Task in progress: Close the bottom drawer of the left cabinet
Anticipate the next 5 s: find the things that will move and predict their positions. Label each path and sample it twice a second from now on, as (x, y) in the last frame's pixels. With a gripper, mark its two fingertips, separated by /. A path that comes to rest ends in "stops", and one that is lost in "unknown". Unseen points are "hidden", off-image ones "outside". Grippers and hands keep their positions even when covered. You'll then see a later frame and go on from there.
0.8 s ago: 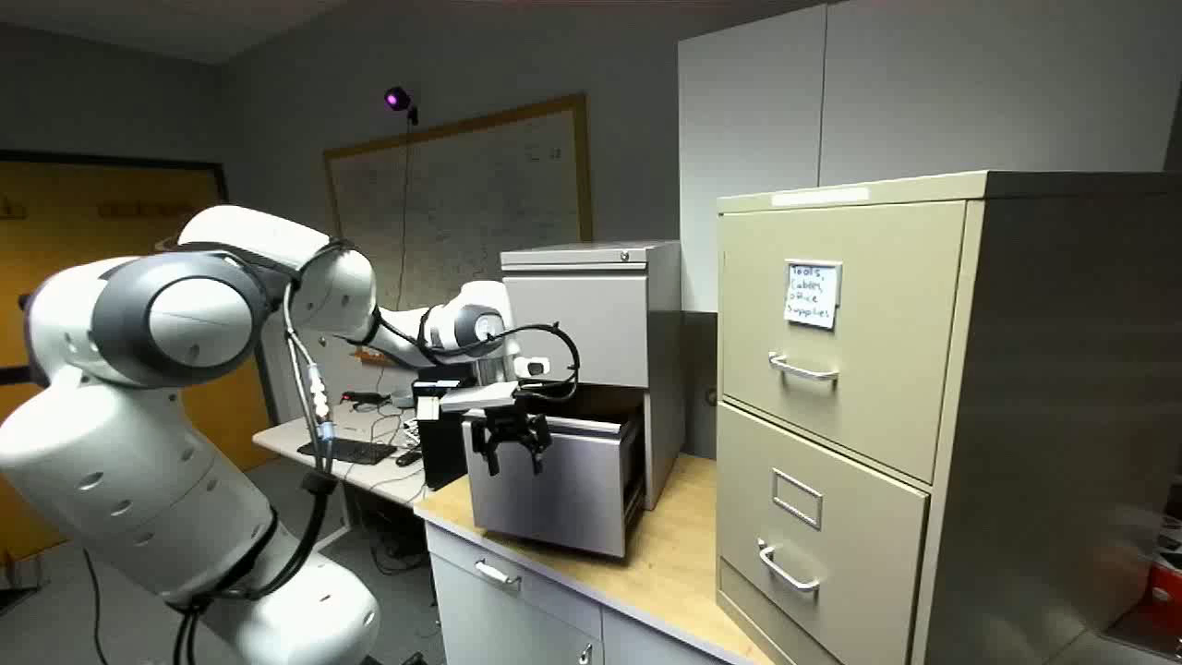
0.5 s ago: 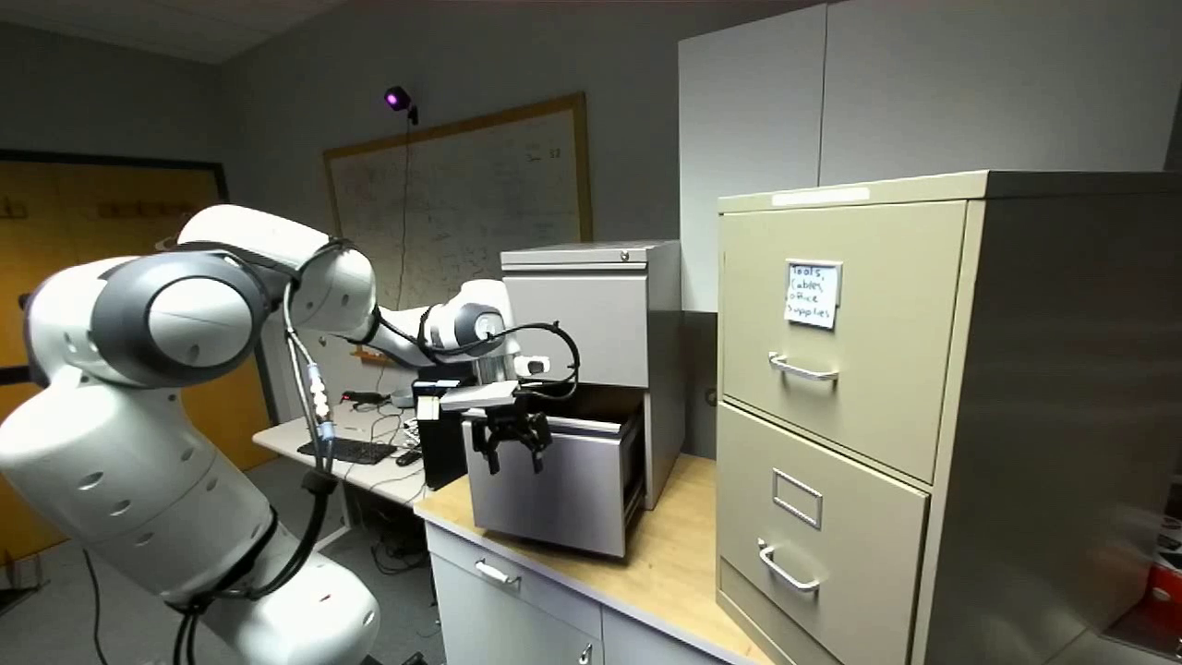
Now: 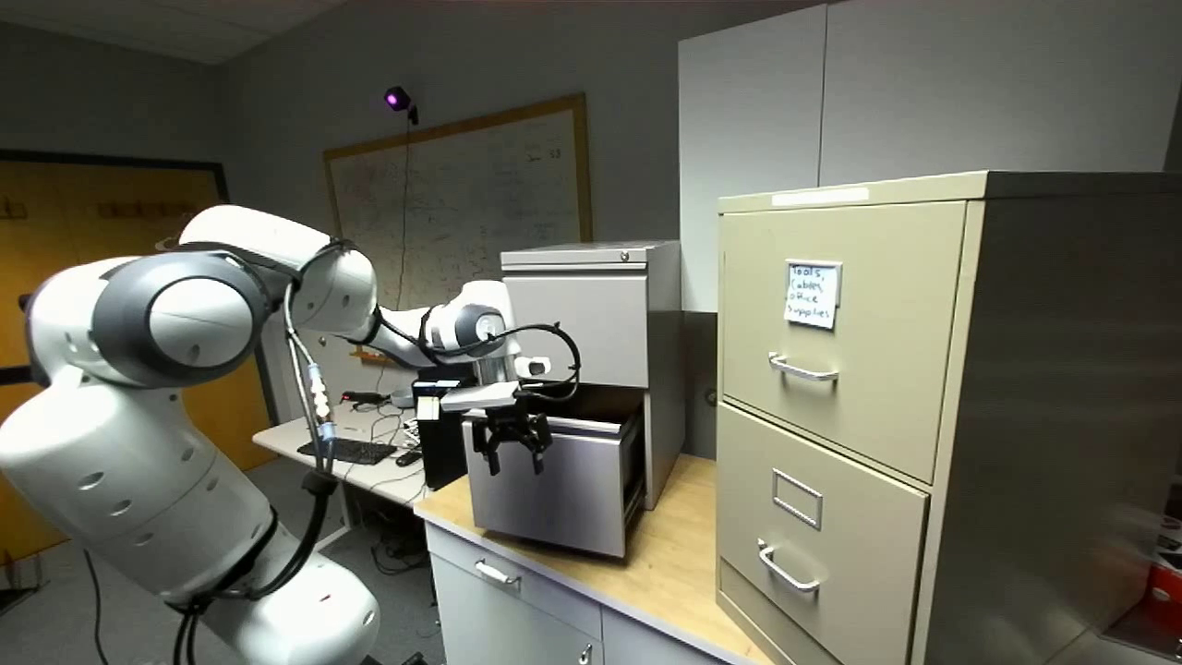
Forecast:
gray metal drawer: (552, 478) (552, 478) (552, 478) (552, 478) (552, 478) (554, 475) (561, 466) (568, 457) stops
gripper: (539, 472)/(499, 473) (544, 476)/(514, 475) (543, 467)/(537, 465) (541, 434)/(541, 434) (533, 427)/(533, 427) (534, 433)/(533, 433) (537, 424)/(536, 423) (535, 400)/(535, 399) (542, 381)/(542, 381) (569, 387)/(569, 387) (589, 410)/(589, 410)

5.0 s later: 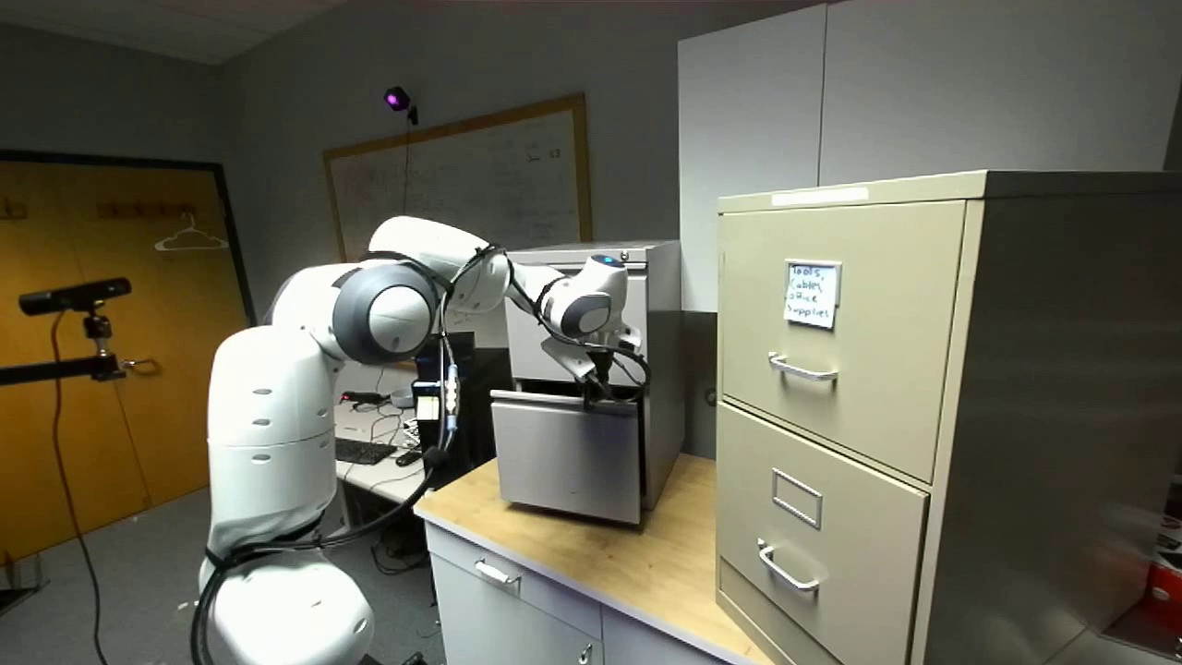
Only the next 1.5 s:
gripper: (589, 410)/(589, 410) (575, 453)/(575, 453) (557, 442)/(557, 442) (546, 424)/(546, 424)

